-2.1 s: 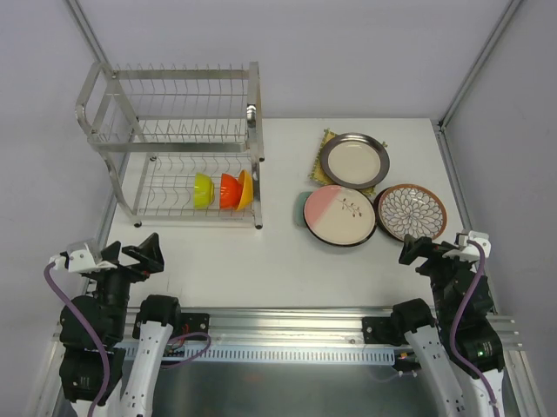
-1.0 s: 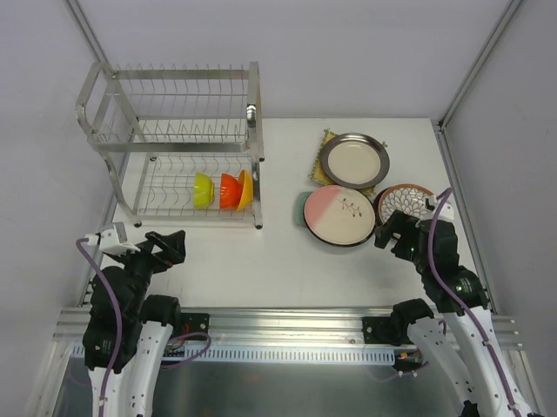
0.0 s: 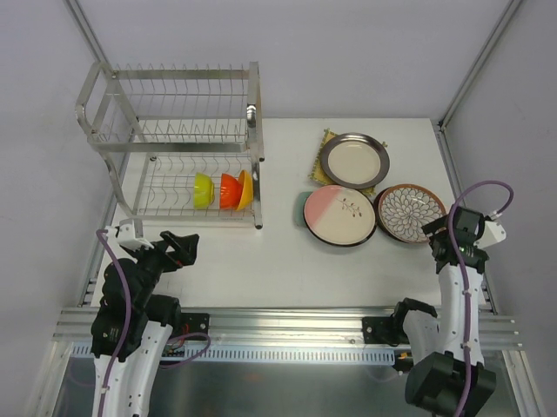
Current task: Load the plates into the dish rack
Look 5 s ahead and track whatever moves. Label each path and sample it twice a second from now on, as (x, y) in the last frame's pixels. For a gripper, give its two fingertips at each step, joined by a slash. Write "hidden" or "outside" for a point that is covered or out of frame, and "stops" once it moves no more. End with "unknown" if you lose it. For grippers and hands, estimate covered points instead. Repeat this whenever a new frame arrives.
flower-patterned plate with brown rim: (413, 213) (413, 213) (413, 213) (412, 212) (410, 211) (409, 210) (409, 209) (391, 201) (373, 192) (347, 194) (296, 233)
robot's left gripper: (169, 239)/(197, 234) (172, 239)/(199, 235) (172, 239)/(199, 236) (173, 239)/(200, 236) (173, 239)/(200, 236) (173, 239)/(200, 236) (173, 239)/(200, 236) (172, 239)/(200, 236) (167, 235)/(194, 231) (204, 224)/(225, 218) (230, 234)/(247, 226)
robot's right gripper: (434, 233)/(449, 259) (430, 236)/(437, 254) (430, 230)/(436, 246) (429, 224)/(434, 238) (427, 221)/(432, 234) (424, 222)/(427, 234) (424, 228)/(425, 231) (432, 230)/(432, 230) (428, 208)/(428, 208) (369, 204)/(369, 204) (321, 236)/(321, 236)

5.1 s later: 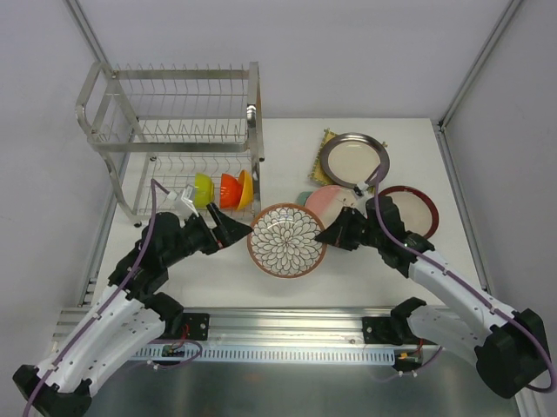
flower-patterned plate with brown rim: (287, 241) (282, 241) (275, 243) (269, 245) (262, 248) (267, 219) (257, 158) (233, 69) (161, 40) (119, 51) (104, 72)
robot's left gripper: (234, 235)/(251, 227) (243, 239)/(258, 234) (253, 241)/(256, 240) (248, 235)/(250, 235) (235, 239)/(237, 240) (234, 215)/(236, 216) (237, 148)/(239, 150) (194, 56)/(198, 57) (116, 29)/(120, 29) (71, 41)/(75, 41) (63, 55)/(66, 55)
robot's right gripper: (317, 237)/(317, 237) (312, 236)/(312, 237) (311, 234)/(311, 234) (307, 233)/(308, 233) (302, 233)/(319, 233) (325, 231)/(348, 230) (339, 219)/(367, 221) (330, 219)/(358, 219) (323, 227)/(350, 222) (312, 232)/(336, 225) (310, 235)/(333, 227)

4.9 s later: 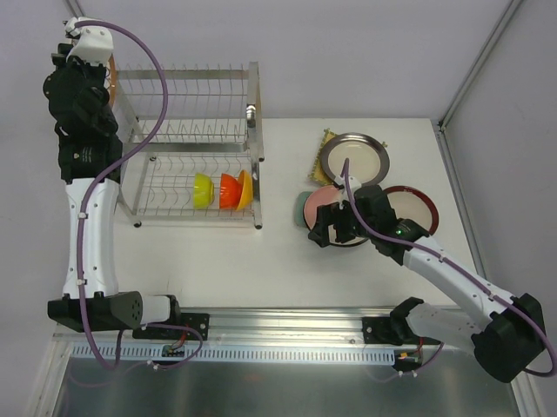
flower-patterned plate with brown rim: (103, 71) (113, 79) (112, 80) (110, 80) (109, 77) (112, 77) (118, 77) (112, 75) (103, 73) (105, 77) (107, 82)
robot's left gripper: (60, 55)/(64, 56) (73, 59)/(77, 60) (75, 65)/(79, 65) (77, 66)/(81, 67) (83, 55)/(87, 56) (87, 54)/(90, 55) (97, 52)/(100, 53) (92, 51)/(95, 52) (81, 46)/(84, 47) (86, 49)/(89, 50) (91, 56)/(93, 58)

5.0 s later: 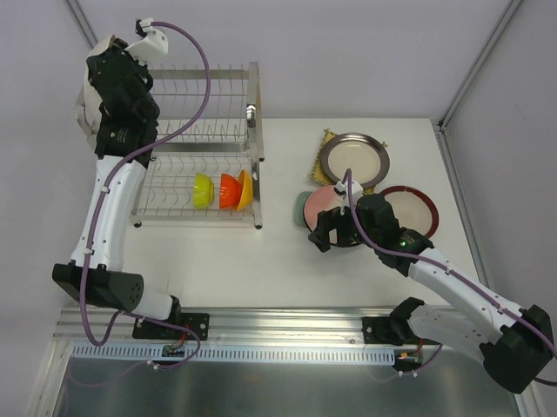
robot's left gripper: (90, 56)/(92, 57) (96, 55)/(98, 57) (95, 55)/(98, 56) (91, 52)/(94, 53) (96, 55)/(98, 56) (97, 57)/(99, 58) (96, 56)/(99, 57) (98, 57)/(101, 59) (102, 57)/(105, 58) (103, 51)/(106, 53) (105, 48)/(107, 50)

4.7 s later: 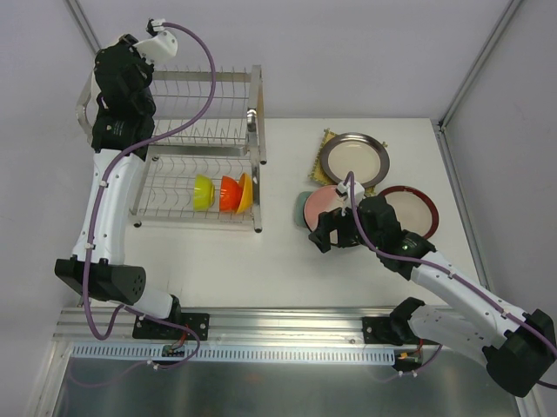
robot's left gripper: (104, 49)/(107, 51) (105, 48)/(108, 50) (109, 56)/(111, 57) (102, 56)/(105, 58) (93, 52)/(96, 53) (95, 55)/(98, 57) (93, 57)/(98, 59) (89, 60)/(99, 64) (87, 62)/(99, 66) (85, 67)/(89, 68) (81, 69)/(84, 70)

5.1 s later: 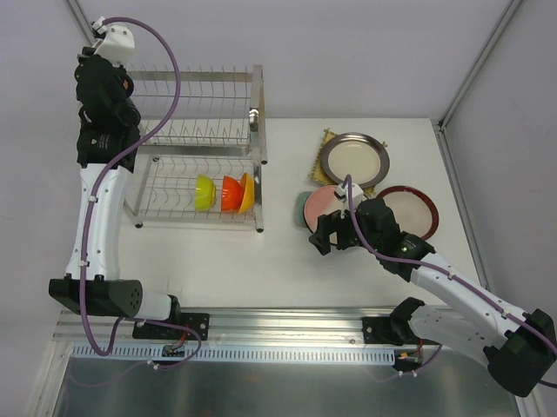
robot's left gripper: (81, 69)/(84, 70) (82, 68)/(88, 69) (75, 65)/(104, 70) (59, 61)/(112, 64) (58, 128)/(115, 124) (133, 195)/(173, 199) (161, 220)/(193, 220) (165, 225)/(195, 224) (165, 225)/(196, 224) (166, 225)/(197, 224) (183, 226)/(211, 228)
robot's right gripper: (310, 238)/(334, 225) (310, 238)/(334, 226) (310, 238)/(334, 225) (311, 239)/(335, 226) (321, 226)/(348, 215) (357, 218)/(389, 217) (384, 220)/(408, 238) (401, 234)/(410, 261) (410, 225)/(414, 250) (413, 224)/(414, 236) (414, 234)/(414, 234)

